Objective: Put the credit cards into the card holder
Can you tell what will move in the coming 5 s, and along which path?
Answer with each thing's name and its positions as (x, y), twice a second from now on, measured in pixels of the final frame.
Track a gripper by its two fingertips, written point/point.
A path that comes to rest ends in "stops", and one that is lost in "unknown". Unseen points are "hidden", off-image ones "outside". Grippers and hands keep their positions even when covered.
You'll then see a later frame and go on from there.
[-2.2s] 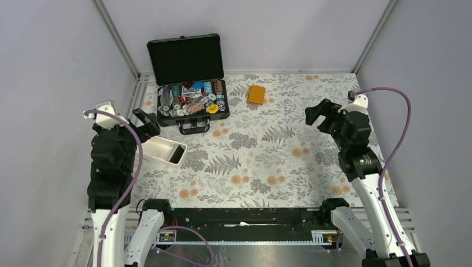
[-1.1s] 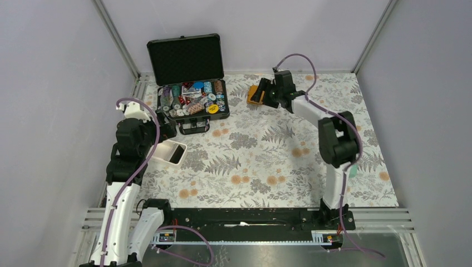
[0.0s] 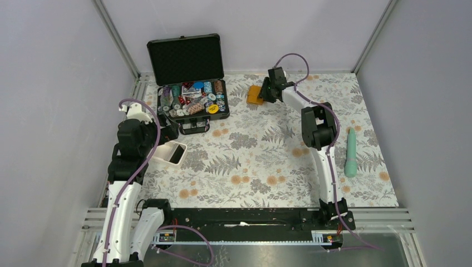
orange card holder: (255, 94) (256, 104) (254, 117) (250, 125) (251, 127) (253, 140) (255, 156) hidden hidden (258, 153) (249, 152)
robot's left gripper: (157, 130)/(177, 124) (159, 131)/(179, 125) (197, 143)/(213, 139) (234, 148)/(244, 144) (248, 141)/(250, 140) (246, 150)/(247, 150) (246, 169)/(248, 169) (253, 174)/(255, 174) (251, 172)/(256, 174) (239, 165)/(260, 175) (235, 158)/(250, 165)
robot's right gripper: (258, 98)/(263, 99) (262, 102)/(262, 102) (261, 130)/(261, 130) (261, 127)/(261, 127) (260, 131)/(260, 131) (262, 140)/(271, 142) (265, 143)/(275, 148) (252, 155)/(262, 159) (258, 158)/(258, 158) (267, 148)/(267, 148) (255, 152)/(255, 152)

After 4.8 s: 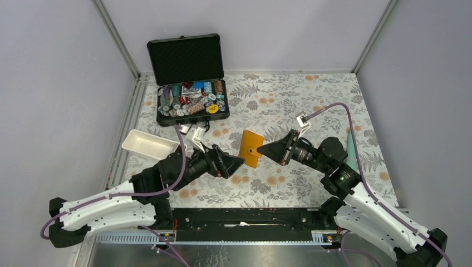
orange card holder: (251, 148) (245, 158) (242, 153) (243, 161) (246, 170) (248, 174) (248, 176) (248, 176) (248, 171) (247, 169) (241, 165)
robot's left gripper: (230, 154)/(245, 159) (245, 163)/(252, 170) (246, 166)/(247, 167) (244, 176)/(245, 176) (246, 183)/(246, 183) (246, 185)/(246, 186) (246, 186)/(246, 187) (246, 186)/(247, 187) (245, 183)/(245, 184) (245, 179)/(246, 178) (242, 173)/(243, 173)
robot's right gripper: (258, 148)/(258, 148) (255, 157)/(255, 157) (257, 158)/(258, 155) (259, 165)/(262, 158) (256, 173)/(256, 168) (255, 178)/(255, 173) (255, 184)/(255, 180) (253, 185)/(253, 183) (249, 179)/(249, 179) (249, 175)/(249, 175) (251, 171)/(253, 167)

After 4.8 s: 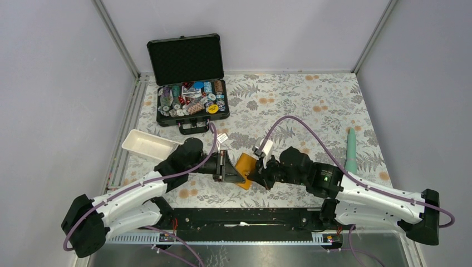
orange card holder: (246, 170) (230, 154) (232, 157) (235, 159) (239, 161) (243, 166) (247, 169) (253, 166) (260, 162) stops
robot's left gripper: (244, 180)/(245, 179) (230, 164)/(231, 164) (236, 174)/(238, 175) (238, 168)/(239, 169) (240, 170)/(241, 171) (244, 174)/(245, 175) (248, 179)/(249, 180) (235, 165)/(250, 172) (239, 163)/(259, 171) (245, 163)/(265, 171) (245, 164)/(259, 168)
robot's right gripper: (247, 177)/(247, 177) (262, 158)/(272, 152) (236, 161)/(242, 159) (238, 167)/(245, 165) (249, 162)/(254, 161) (248, 167)/(251, 163) (248, 172)/(248, 171) (255, 161)/(255, 161) (261, 165)/(261, 165) stops

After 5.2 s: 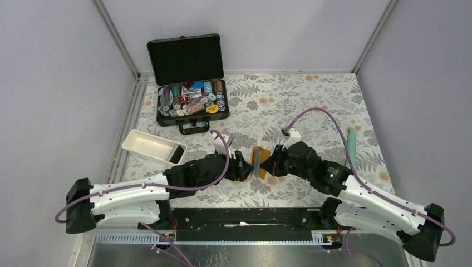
robot's left gripper: (242, 163)/(253, 166) (244, 164)/(246, 164) (243, 165)/(244, 165) (245, 167)/(246, 167) (245, 167)/(246, 167) (246, 168)/(247, 168) (247, 168)/(248, 168) (248, 169)/(255, 171) (250, 170)/(254, 172) (252, 173)/(257, 175) (253, 173)/(254, 173)
robot's right gripper: (262, 165)/(262, 165) (261, 165)/(261, 165) (257, 169)/(265, 168) (251, 171)/(260, 169) (253, 171)/(257, 170) (253, 171)/(256, 171) (255, 171)/(255, 171) stops

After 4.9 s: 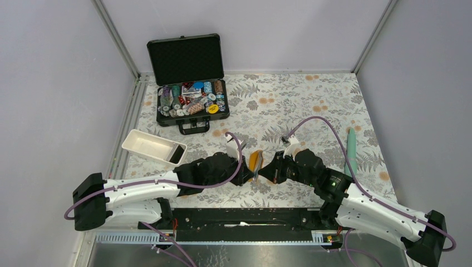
robot's left gripper: (253, 173)/(254, 173) (251, 171)/(252, 172) (250, 173)/(251, 173) (247, 175)/(248, 175) (237, 169)/(255, 175) (248, 170)/(267, 178) (245, 171)/(264, 179) (245, 170)/(263, 178) stops

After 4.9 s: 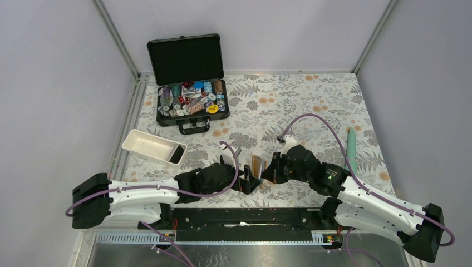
orange card holder: (260, 170) (259, 170) (253, 176) (252, 181) (254, 182) (254, 182) (253, 182) (251, 183) (253, 184) stops
robot's left gripper: (244, 172)/(261, 180) (238, 170)/(258, 177) (228, 175)/(249, 179) (231, 177)/(243, 178) (238, 179)/(239, 179) (240, 178)/(241, 178) (240, 177)/(241, 177) (234, 180)/(238, 181) (233, 174)/(245, 175) (219, 160)/(240, 159) (164, 142)/(185, 134)
robot's right gripper: (262, 175)/(262, 175) (262, 175)/(262, 175) (263, 182)/(263, 182) (262, 185)/(262, 185) (268, 184)/(277, 184) (267, 175)/(270, 174) (263, 181)/(265, 181) (264, 187)/(266, 187) stops

